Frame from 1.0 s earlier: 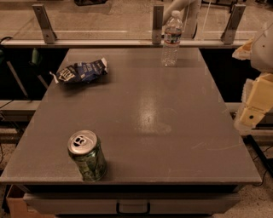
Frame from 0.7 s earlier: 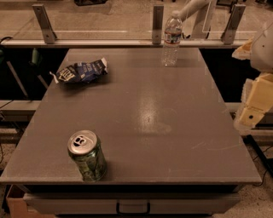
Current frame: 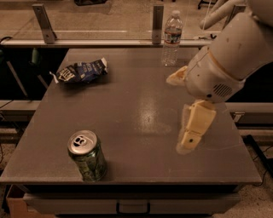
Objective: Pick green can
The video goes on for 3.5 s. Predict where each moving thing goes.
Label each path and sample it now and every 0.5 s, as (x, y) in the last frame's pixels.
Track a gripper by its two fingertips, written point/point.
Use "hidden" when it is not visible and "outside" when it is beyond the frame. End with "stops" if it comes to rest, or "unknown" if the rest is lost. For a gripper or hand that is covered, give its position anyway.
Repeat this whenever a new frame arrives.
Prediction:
green soda can: (87, 156) (87, 156) (87, 156) (87, 156) (86, 156) (88, 148) (101, 119) (109, 100)
robot gripper: (181, 152)/(167, 80) (151, 170)/(136, 97) (129, 187)/(114, 114) (111, 196)/(96, 120) (89, 192)/(84, 131) (78, 173)/(84, 130) (90, 137)/(98, 103) (99, 113)/(107, 84)

